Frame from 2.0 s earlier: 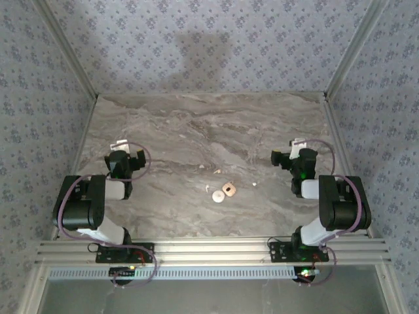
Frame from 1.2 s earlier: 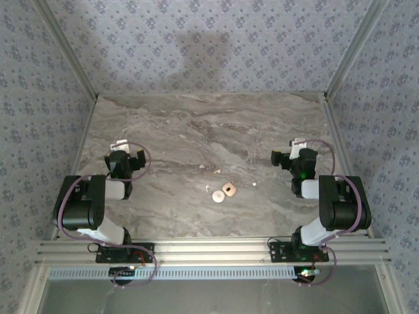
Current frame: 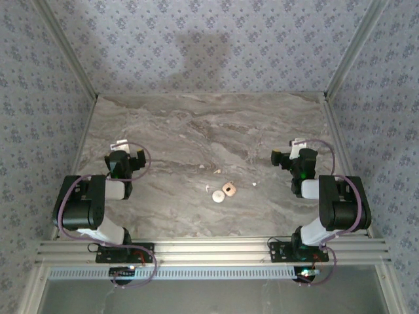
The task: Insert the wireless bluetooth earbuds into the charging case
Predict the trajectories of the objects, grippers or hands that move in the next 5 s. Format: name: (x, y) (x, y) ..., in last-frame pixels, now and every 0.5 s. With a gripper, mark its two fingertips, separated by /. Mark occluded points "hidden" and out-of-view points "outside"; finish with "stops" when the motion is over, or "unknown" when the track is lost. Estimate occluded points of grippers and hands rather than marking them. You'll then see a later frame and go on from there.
white round charging case: (218, 196) (218, 196) (218, 196) (218, 196) (218, 196) (218, 196) (218, 191) (216, 177) (212, 169) (207, 161) (202, 153)
robot's left gripper: (115, 155)/(137, 151) (115, 139)/(135, 136) (142, 144)/(159, 141) (151, 163)/(167, 159) (152, 166)/(168, 162) (152, 166)/(168, 162) (153, 166)/(168, 162) (162, 155)/(176, 156) (189, 157)/(198, 168) (193, 150)/(201, 161) (196, 151)/(203, 160)
robot's right gripper: (276, 150)/(298, 151) (279, 133)/(302, 134) (248, 160)/(269, 163) (223, 183)/(239, 185) (210, 196)/(225, 197) (213, 197)/(227, 197) (215, 197)/(226, 197) (212, 177)/(221, 180) (208, 153)/(213, 157) (201, 152)/(205, 156) (199, 153)/(203, 157)

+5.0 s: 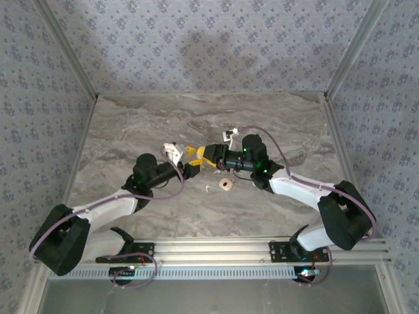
white round charging case: (202, 153) (202, 154) (202, 160) (203, 165) (204, 171) (206, 176) (206, 177) (206, 177) (209, 174) (208, 171) (206, 172)
robot's left gripper: (195, 151)/(203, 160) (199, 153)/(203, 159) (197, 158)/(200, 162) (200, 167)/(201, 172) (202, 176)/(203, 180) (203, 177)/(203, 181) (203, 178)/(204, 182) (203, 178)/(204, 183) (204, 173)/(205, 185) (205, 173)/(206, 181) (206, 172)/(207, 181)
robot's right gripper: (199, 153)/(203, 157) (199, 153)/(202, 157) (205, 158)/(212, 162) (217, 167)/(223, 154) (215, 179)/(214, 164) (212, 182)/(210, 170) (209, 180)/(207, 173) (210, 180)/(208, 174) (213, 176)/(212, 171) stops

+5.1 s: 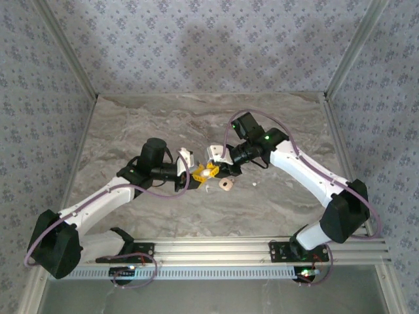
robot's right gripper: (210, 175)/(209, 170) (210, 175)/(208, 166) (212, 163)/(211, 153) (219, 152)/(223, 142) (247, 162)/(258, 161) (248, 174)/(259, 176) (252, 183)/(262, 184) (250, 180)/(260, 181) (246, 178)/(256, 178) (247, 183)/(257, 183) (249, 187)/(258, 186)

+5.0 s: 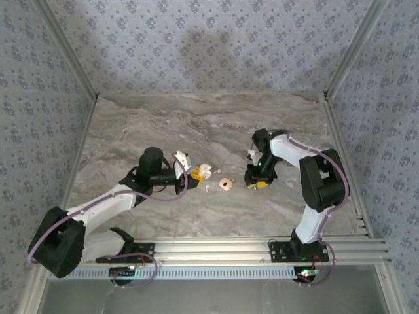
white earbud: (255, 186) (255, 185) (255, 185) (255, 186) (255, 187) (247, 176) hidden hidden hidden hidden hidden
robot's left gripper: (203, 174)/(204, 178) (203, 174)/(204, 178) (203, 174)/(204, 178) (203, 174)/(204, 178) (202, 173)/(204, 177) (206, 173)/(207, 177) (212, 174)/(213, 177) (211, 171)/(213, 174) (211, 169)/(212, 173) stops
robot's right gripper: (249, 187)/(258, 187) (253, 177)/(261, 176) (251, 182)/(259, 181) (252, 184)/(259, 184) (254, 184)/(259, 184) (248, 171)/(252, 171) (231, 158)/(235, 157) (220, 160)/(224, 159) (217, 162)/(221, 161) (214, 163)/(219, 163) (212, 163)/(217, 162)

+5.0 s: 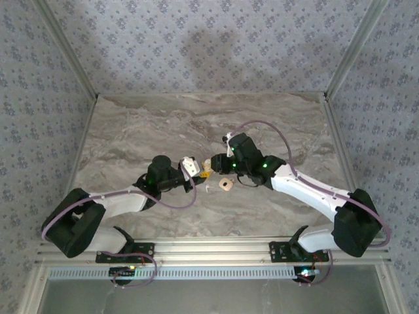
white round charging case: (208, 166) (209, 164) (209, 164) (209, 164) (209, 165) (209, 165) (204, 162) (187, 162) (176, 162) (173, 162) (172, 162)
white earbud: hidden (211, 166) (212, 166) (212, 166) (212, 167) (211, 166) (207, 164) (190, 163) (179, 162) (176, 162) (175, 162)
robot's left gripper: (208, 169)/(210, 172) (208, 168)/(209, 171) (208, 166)/(210, 170) (208, 166)/(210, 170) (208, 169)/(209, 172) (208, 169)/(209, 172) (203, 165)/(205, 169) (184, 164)/(186, 167) (174, 165)/(177, 167) stops
robot's right gripper: (212, 163)/(217, 162) (211, 161)/(219, 162) (216, 156)/(221, 157) (215, 161)/(219, 161) (213, 164)/(216, 164) (215, 167)/(219, 169) (220, 167)/(226, 169) (210, 176)/(218, 178) (206, 185)/(214, 186) stops

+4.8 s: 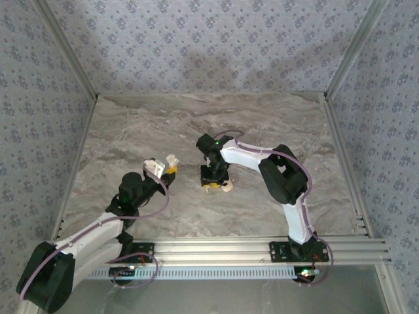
white round charging case: (172, 162) (172, 162) (177, 166) (193, 155) (202, 147) (202, 146) (203, 144) (204, 144) (204, 144) (203, 142) (193, 143)
white earbud: (175, 162) (175, 162) (181, 166) (196, 155) (205, 148) (206, 147) (206, 145) (206, 145) (206, 145) (206, 143) (197, 143)
white earbud: (207, 188) (205, 186) (211, 179) (217, 158) (216, 146) (208, 143) (206, 145) hidden hidden (219, 209) (218, 224)
robot's left gripper: (172, 165)/(175, 167) (172, 165)/(175, 167) (178, 169)/(181, 171) (194, 158)/(196, 161) (202, 150)/(204, 153) (204, 150)/(206, 153) (204, 148)/(206, 150) (205, 147)/(207, 150) (205, 147)/(207, 150) (204, 146)/(206, 149) (196, 147)/(198, 149)
robot's right gripper: (206, 186)/(213, 186) (204, 184)/(209, 184) (213, 175)/(217, 175) (219, 155)/(222, 155) (217, 143)/(221, 143) (208, 140)/(211, 139) (206, 142)/(210, 141) (206, 142)/(210, 141) (205, 143)/(210, 142) (205, 144)/(211, 142) (214, 164)/(221, 164)

